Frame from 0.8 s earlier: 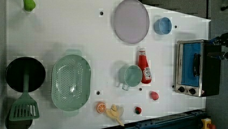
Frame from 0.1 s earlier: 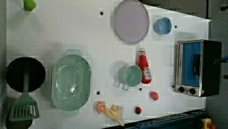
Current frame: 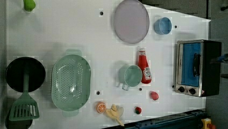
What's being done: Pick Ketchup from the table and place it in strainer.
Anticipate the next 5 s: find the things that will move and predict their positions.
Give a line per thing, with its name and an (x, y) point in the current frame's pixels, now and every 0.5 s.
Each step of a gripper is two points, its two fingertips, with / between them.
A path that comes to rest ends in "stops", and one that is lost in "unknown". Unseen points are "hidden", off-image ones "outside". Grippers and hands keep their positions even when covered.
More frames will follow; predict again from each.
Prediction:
red ketchup bottle: (144, 67) (144, 67) (144, 67) (144, 67) (144, 67) (151, 64) (174, 58) (178, 55) (121, 75) (87, 85) (75, 86)
robot gripper: (211, 62)/(221, 76) (183, 66)/(187, 72) (160, 68)/(158, 69) (149, 68)/(146, 69) (143, 71)/(140, 72) (150, 68)/(146, 69) (169, 64)/(167, 65) (171, 63)/(168, 62) (115, 82)/(112, 83) (96, 89)/(91, 89) (109, 84)/(105, 84)

